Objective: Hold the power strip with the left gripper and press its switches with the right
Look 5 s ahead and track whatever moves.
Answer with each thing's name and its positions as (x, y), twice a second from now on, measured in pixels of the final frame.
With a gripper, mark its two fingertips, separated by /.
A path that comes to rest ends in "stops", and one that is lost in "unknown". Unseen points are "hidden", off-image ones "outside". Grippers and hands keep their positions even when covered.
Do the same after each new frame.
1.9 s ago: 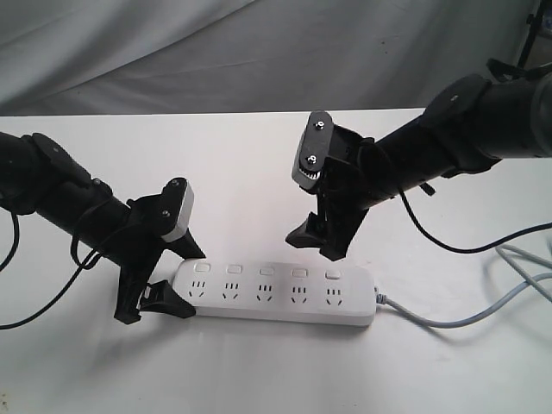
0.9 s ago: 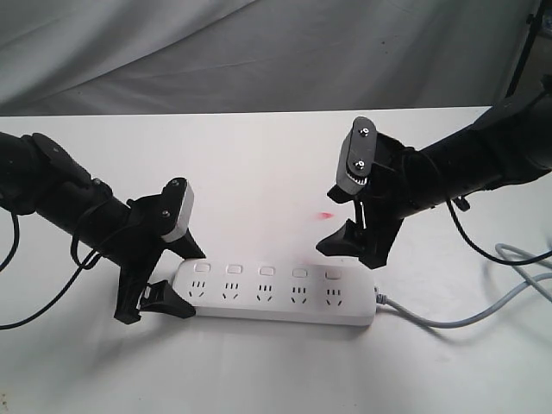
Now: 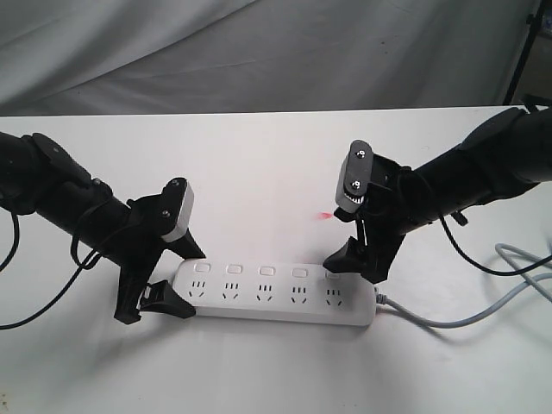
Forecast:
right gripper: (323, 267)/(325, 261) (325, 270)/(327, 264) (326, 272)/(327, 267) (317, 228)/(319, 223) (310, 176)/(314, 166) (298, 167)/(303, 151) (304, 194)/(304, 179) (392, 183)/(389, 169) outside outside outside

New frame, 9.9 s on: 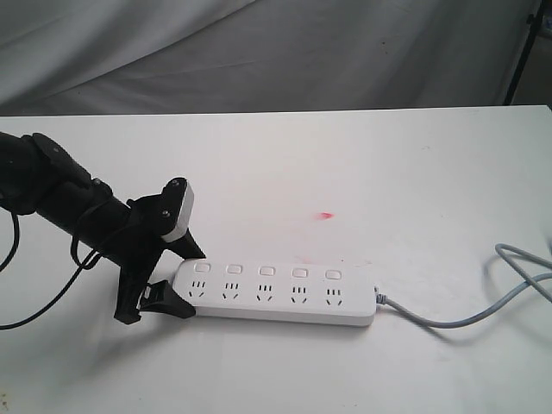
left gripper: (196, 313)/(206, 257) (196, 313)/(206, 257) (195, 318)/(207, 255) (193, 271)/(202, 221) (192, 172)/(192, 163) (184, 144)/(183, 136) outside outside outside outside outside

